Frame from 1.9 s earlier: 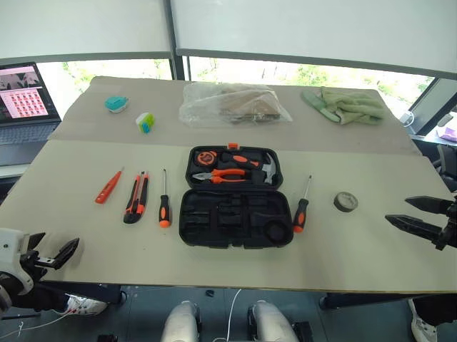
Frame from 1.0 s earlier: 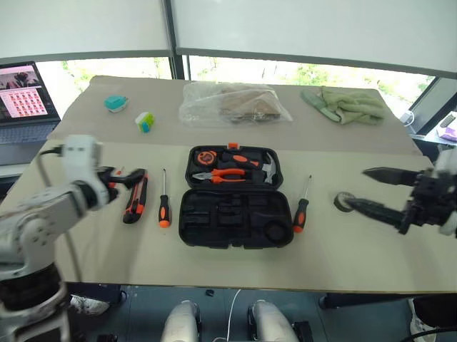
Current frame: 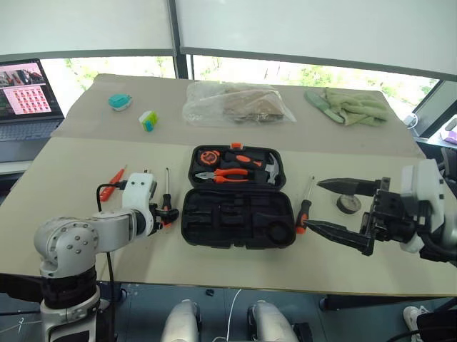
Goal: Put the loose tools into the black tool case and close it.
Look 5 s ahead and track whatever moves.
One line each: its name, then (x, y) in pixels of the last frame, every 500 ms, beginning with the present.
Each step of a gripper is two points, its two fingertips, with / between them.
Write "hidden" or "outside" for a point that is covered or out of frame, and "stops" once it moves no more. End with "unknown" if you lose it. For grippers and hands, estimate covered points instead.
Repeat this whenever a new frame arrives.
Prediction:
black and orange screwdriver: (167, 201) (169, 185) (218, 169) (229, 193) stops
orange voltage tester pen: (113, 185) (116, 182) hidden hidden hidden hidden (119, 180) (121, 180) hidden hidden hidden
orange and black utility knife: (139, 197) (142, 195) (143, 194) (143, 194) (145, 193) (144, 193) (144, 193) hidden (148, 192) stops
left gripper: (161, 212)/(178, 212) (161, 196)/(172, 198) (196, 173)/(203, 183) (211, 188)/(212, 197) (217, 186)/(215, 194) (221, 177)/(219, 183) (227, 179)/(224, 185) (230, 186)/(228, 190) (242, 161)/(239, 175) (254, 162)/(248, 191) (256, 165)/(250, 200)
right gripper: (317, 184)/(303, 222) (316, 180)/(301, 217) (318, 176)/(303, 211) (322, 179)/(304, 212) (323, 178)/(304, 212) (321, 180)/(302, 213) (323, 184)/(302, 215) (327, 189)/(305, 217) (389, 232)/(358, 247) (371, 220)/(339, 226) (328, 211)/(302, 215)

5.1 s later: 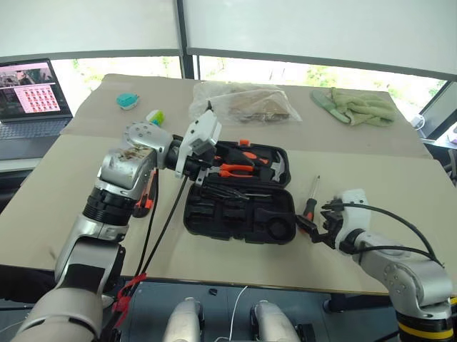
black and orange screwdriver: (310, 207) (313, 203) (321, 150) (263, 192) (249, 199) (248, 201) (247, 203) (247, 203) (247, 204) (250, 204) (252, 204)
left gripper: (256, 165)/(249, 199) (254, 164)/(249, 197) (232, 172)/(234, 204) (210, 183)/(210, 215) (208, 183)/(208, 215) (210, 181)/(210, 214) (212, 180)/(212, 213) (211, 176)/(212, 208) (126, 199)/(148, 217) (83, 183)/(110, 196) (96, 171)/(117, 180)
right gripper: (321, 213)/(296, 217) (320, 212)/(310, 214) (333, 163)/(323, 168) (277, 188)/(275, 201) (261, 192)/(260, 206) (255, 195)/(254, 205) (250, 197)/(248, 203) (245, 192)/(243, 200) (274, 169)/(268, 200) (280, 169)/(272, 205) (282, 177)/(271, 213)

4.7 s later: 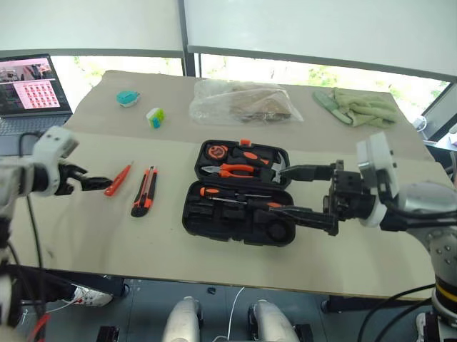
orange voltage tester pen: (119, 180) (120, 176) (120, 172) (158, 167) (194, 190) (216, 205) stops
left gripper: (88, 172)/(114, 182) (101, 170)/(119, 179) (114, 169)/(124, 175) (153, 164)/(158, 170) (188, 187)/(191, 194) (209, 201)/(210, 209) (211, 193)/(210, 205) (217, 188)/(214, 201) (221, 199)/(220, 203) (201, 189)/(202, 194) (139, 186)/(150, 196)
right gripper: (278, 172)/(269, 209) (285, 179)/(272, 215) (291, 186)/(276, 221) (298, 193)/(281, 227) (299, 194)/(279, 226) (299, 193)/(278, 224) (300, 192)/(278, 221) (301, 193)/(279, 221) (301, 190)/(279, 218) (294, 185)/(274, 213) (277, 179)/(263, 211)

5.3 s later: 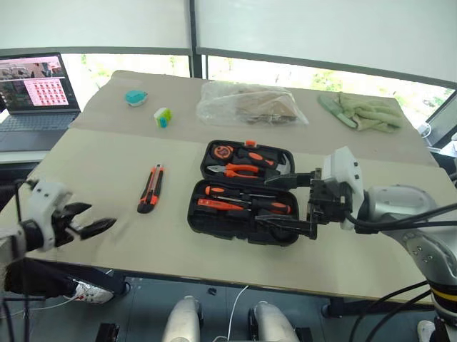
orange and black utility knife: (151, 190) (151, 186) (151, 182) (164, 174) (201, 204) (223, 223) stops
left gripper: (91, 205)/(116, 219) (112, 197)/(132, 207) (132, 188)/(147, 195) (154, 177)/(166, 184) (188, 200)/(190, 211) (209, 213)/(204, 230) (215, 204)/(204, 231) (219, 211)/(214, 222) (221, 219)/(218, 224) (220, 207)/(218, 217) (227, 173)/(224, 196)
right gripper: (264, 182)/(255, 218) (265, 184)/(254, 219) (266, 186)/(252, 220) (269, 187)/(254, 221) (275, 194)/(258, 225) (279, 196)/(259, 227) (279, 194)/(259, 224) (281, 200)/(262, 229) (283, 203)/(264, 232) (325, 216)/(302, 239) (421, 246)/(388, 257)

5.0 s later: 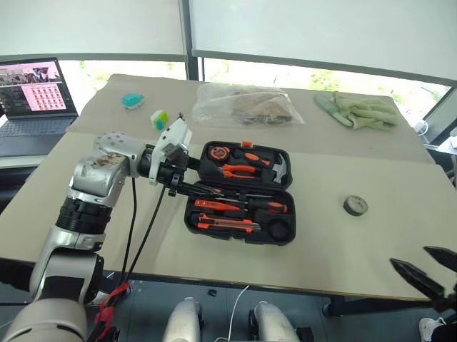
black tool case: (241, 193) (241, 193) (241, 193) (240, 193) (239, 193) (241, 193) (241, 193) (242, 196) (247, 215) (248, 222) (246, 223)
black and orange screwdriver: (232, 193) (232, 193) (232, 193) (231, 193) (230, 194) (232, 194) (232, 194) (233, 197) (237, 215) (238, 222) (236, 223)
black and orange screwdriver: (252, 204) (252, 204) (252, 204) (251, 204) (250, 204) (253, 204) (253, 204) (254, 207) (259, 228) (260, 235) (258, 236)
orange voltage tester pen: (218, 206) (218, 206) (218, 206) (217, 206) (216, 206) (218, 206) (218, 206) (218, 209) (222, 230) (222, 237) (220, 238)
orange and black utility knife: (226, 224) (225, 224) (225, 224) (224, 224) (223, 225) (225, 224) (225, 224) (226, 228) (229, 252) (229, 259) (227, 260)
roll of black tape: (356, 205) (356, 205) (354, 206) (331, 209) (288, 216) (280, 228) (279, 229) (281, 233) (289, 258) (290, 268) (288, 268)
left gripper: (226, 173)/(224, 195) (238, 171)/(237, 201) (243, 166)/(241, 201) (240, 169)/(238, 204) (238, 185)/(235, 219) (239, 187)/(234, 221) (225, 185)/(221, 211) (189, 191)/(188, 196) (190, 211)/(189, 216) (190, 210)/(190, 216) (188, 178)/(198, 187)
right gripper: (423, 248)/(390, 259) (392, 216)/(364, 229) (361, 201)/(342, 211) (326, 207)/(318, 213) (284, 216)/(278, 224) (274, 221)/(271, 238) (282, 208)/(276, 230) (305, 198)/(303, 201) (303, 215)/(302, 219) (309, 221)/(307, 225) (319, 197)/(303, 205)

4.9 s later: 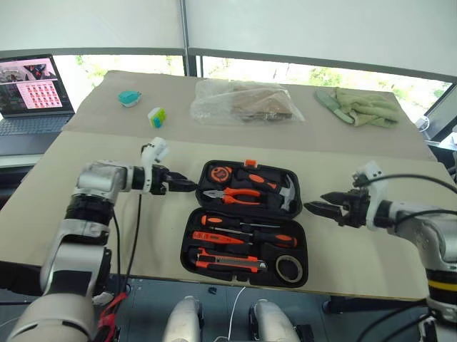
black tool case: (246, 224) (247, 222) (250, 207) (255, 194) (250, 205) (249, 216) (248, 222) (255, 212) (258, 207) stops
black and orange screwdriver: (236, 223) (236, 221) (239, 211) (243, 199) (239, 201) hidden hidden hidden hidden hidden hidden
black and orange screwdriver: (258, 237) (258, 235) (261, 224) (263, 212) (258, 215) hidden hidden hidden hidden hidden hidden
orange voltage tester pen: (220, 239) (220, 237) (224, 226) (227, 212) (222, 212) hidden hidden hidden hidden hidden hidden
orange and black utility knife: (227, 261) (227, 258) (231, 246) (233, 231) (226, 230) hidden hidden hidden hidden hidden hidden
roll of black tape: (288, 269) (287, 268) (289, 254) (289, 241) (281, 245) hidden hidden hidden hidden hidden hidden
left gripper: (187, 178)/(198, 187) (197, 180)/(200, 186) (205, 171)/(205, 177) (206, 163)/(207, 169) (196, 172)/(200, 177) (196, 169)/(199, 176) (201, 176)/(201, 182) (212, 167)/(212, 171) (240, 186)/(240, 190) (257, 202)/(256, 206) (258, 202)/(257, 206)
right gripper: (321, 197)/(303, 205) (307, 198)/(299, 204) (305, 188)/(301, 193) (311, 182)/(307, 186) (311, 200)/(306, 203) (301, 244)/(297, 247) (287, 268)/(284, 271) (297, 250)/(294, 252) (286, 239)/(283, 242) (269, 241)/(267, 244) (264, 242)/(261, 245)

